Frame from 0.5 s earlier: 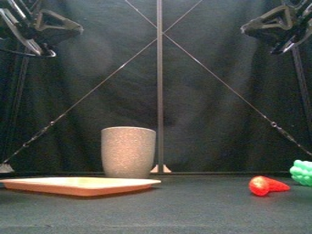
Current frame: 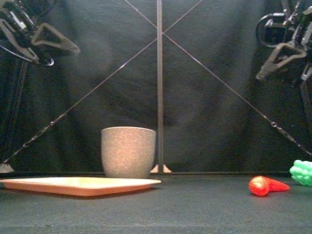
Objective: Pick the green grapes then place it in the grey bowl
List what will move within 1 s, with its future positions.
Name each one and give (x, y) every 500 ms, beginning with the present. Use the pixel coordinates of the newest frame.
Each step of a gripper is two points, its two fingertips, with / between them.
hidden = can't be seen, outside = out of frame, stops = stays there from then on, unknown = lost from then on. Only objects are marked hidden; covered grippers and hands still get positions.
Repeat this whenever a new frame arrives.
left gripper: (79, 51)/(77, 54) (77, 61)/(74, 64) (78, 62)/(75, 65)
right gripper: (258, 78)/(304, 79) (301, 122)/(310, 119) (292, 149)/(310, 149)

